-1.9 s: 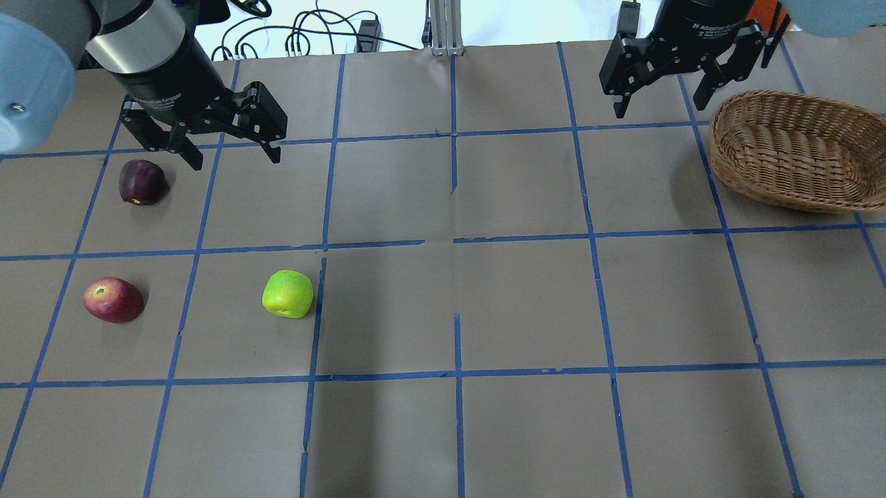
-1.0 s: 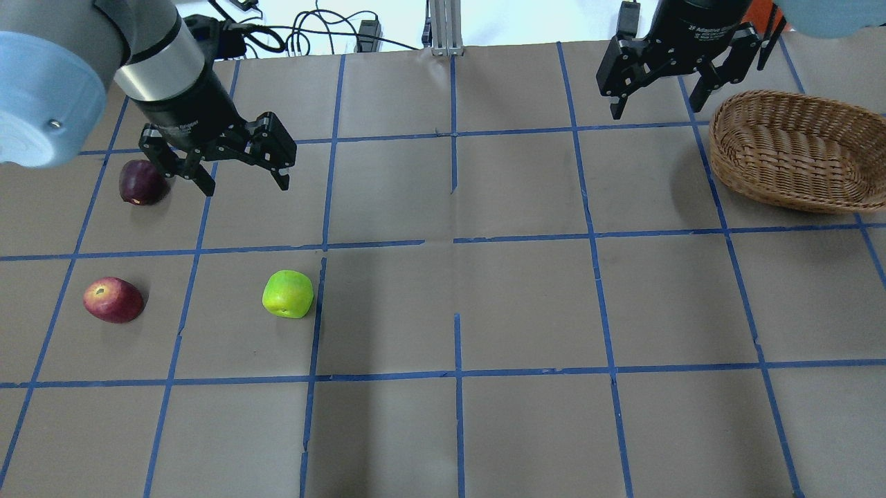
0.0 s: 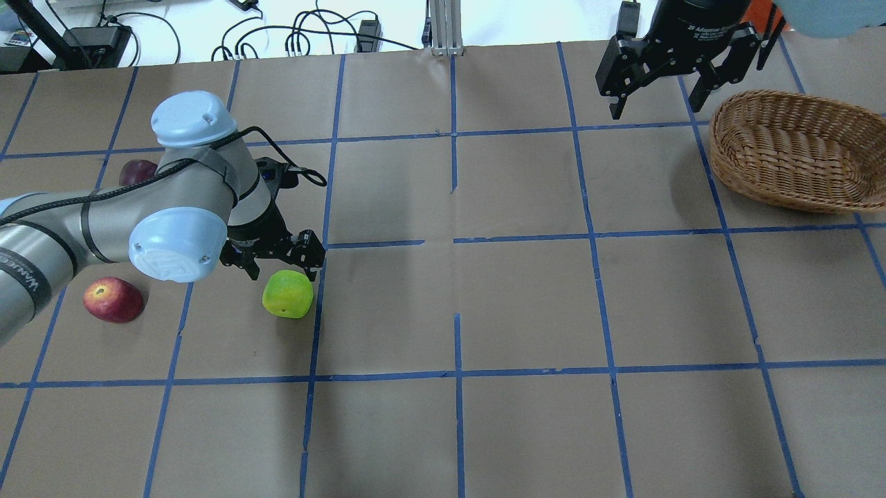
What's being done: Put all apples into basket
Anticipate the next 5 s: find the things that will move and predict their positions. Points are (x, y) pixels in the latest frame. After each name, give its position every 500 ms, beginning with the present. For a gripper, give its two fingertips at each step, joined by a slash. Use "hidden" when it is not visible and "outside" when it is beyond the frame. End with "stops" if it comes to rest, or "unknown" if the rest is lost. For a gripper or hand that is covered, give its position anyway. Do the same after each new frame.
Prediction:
green apple: (288, 293) (285, 295) (293, 286) (344, 233) (412, 218) (446, 226) (445, 231) (444, 231) (444, 231) (446, 232) (456, 219)
robot's left gripper: (260, 285)/(311, 287) (264, 300)/(313, 302) (273, 287)/(319, 288) (331, 228)/(375, 216) (416, 218)/(457, 201) (428, 237)/(472, 219) (379, 197)/(426, 175) (220, 197)/(278, 192) (109, 221)/(163, 225) (74, 256)/(120, 268) (96, 290)/(138, 302)
robot's right gripper: (616, 115)/(688, 108) (616, 114)/(688, 108) (616, 115)/(688, 108) (618, 116)/(690, 110) (622, 117)/(694, 111) (623, 122)/(694, 115) (608, 130)/(677, 126) (530, 140)/(592, 139) (427, 185)/(478, 187) (424, 225)/(470, 226) (434, 219)/(476, 220)

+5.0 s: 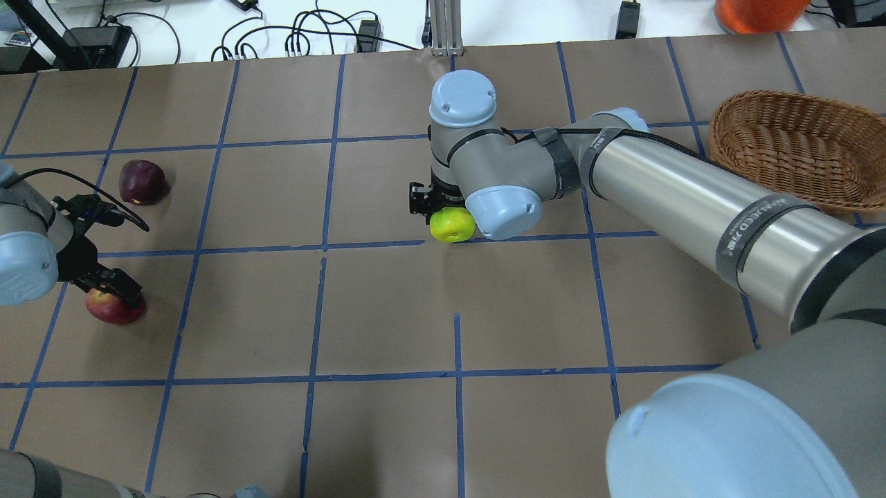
green apple: (451, 221) (584, 155) (783, 128) (863, 138) (847, 154) (852, 151) stops
red apple: (115, 302) (116, 302) (126, 280) (219, 214) (350, 197) (420, 221) (446, 237) (439, 237) (439, 237) (449, 226) (474, 200)
robot's left gripper: (96, 290)/(138, 302) (106, 296)/(146, 307) (119, 271)/(155, 277) (199, 216)/(240, 209) (330, 204)/(366, 186) (431, 235)/(465, 219) (396, 234)/(440, 213) (274, 187)/(322, 171) (162, 149)/(211, 149) (114, 143)/(158, 150) (114, 168)/(155, 174)
robot's right gripper: (432, 221)/(475, 222) (565, 151)/(612, 151) (790, 126)/(840, 119) (834, 141)/(881, 129) (840, 126)/outside (772, 99)/(830, 86) (691, 100)/(746, 93) (568, 134)/(623, 132) (453, 188)/(503, 192) (421, 213)/(469, 218) (416, 236)/(460, 238)

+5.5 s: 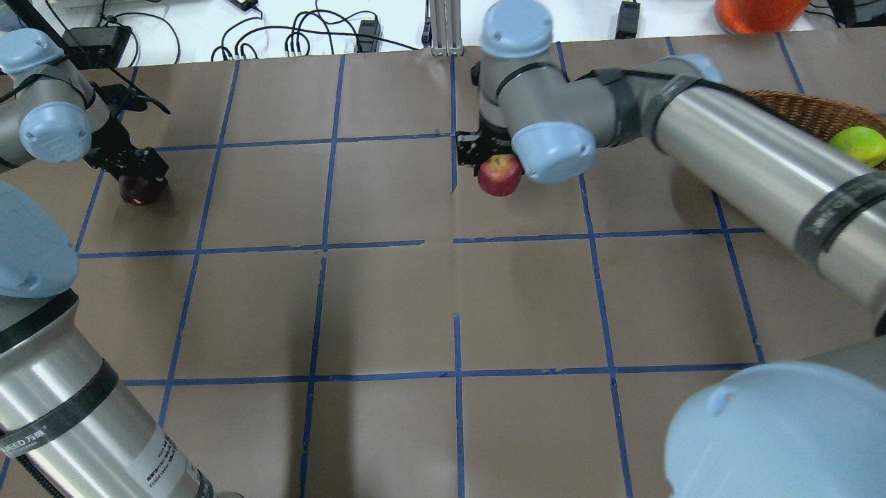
red apple: (500, 173) (686, 102) (800, 122) (802, 133) (790, 132) stops
dark purple apple: (143, 181) (149, 181) (257, 175) (393, 210) (451, 235) (453, 238) (452, 240) (452, 240) (451, 241) (462, 236) (485, 227)
robot's left gripper: (124, 179)/(163, 185) (138, 181)/(171, 182) (237, 176)/(275, 167) (386, 210)/(423, 197) (428, 242)/(470, 228) (385, 224)/(438, 207) (288, 220)/(356, 213) (227, 201)/(297, 197) (218, 184)/(288, 180) (213, 179)/(284, 175) (212, 179)/(284, 175)
robot's right gripper: (479, 173)/(520, 172) (678, 97)/(722, 93) (788, 124)/(829, 117) (811, 134)/(860, 127) (781, 99)/(836, 91) (682, 100)/(737, 98) (511, 149)/(564, 155) (441, 220)/(491, 226) (428, 240)/(476, 244) (445, 237)/(486, 239) (527, 177)/(570, 178)

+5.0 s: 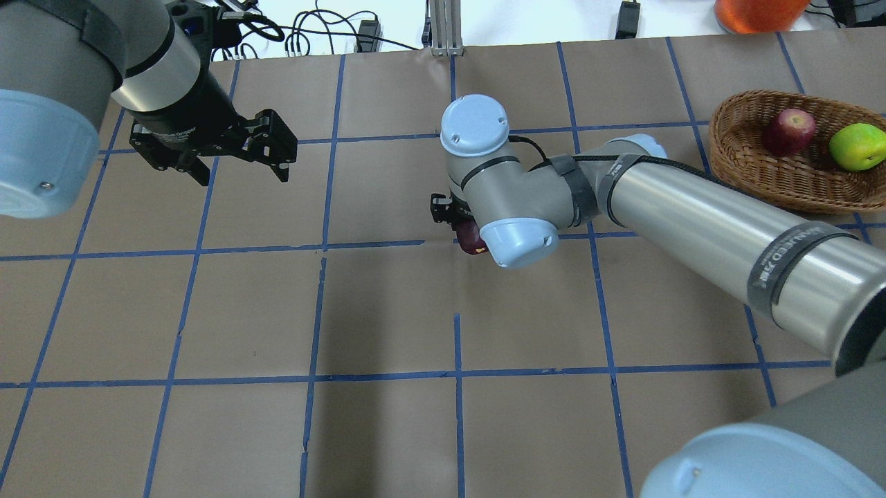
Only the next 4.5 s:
dark purple apple: (473, 231) (736, 138) (777, 127) (756, 125) stops
robot's right gripper: (520, 181)/(562, 181) (719, 139)/(763, 134) (759, 130)/(801, 121) (753, 113)/(806, 105) (671, 93)/(732, 93) (570, 130)/(643, 129) (593, 124)/(667, 122) (617, 120)/(691, 120) stops

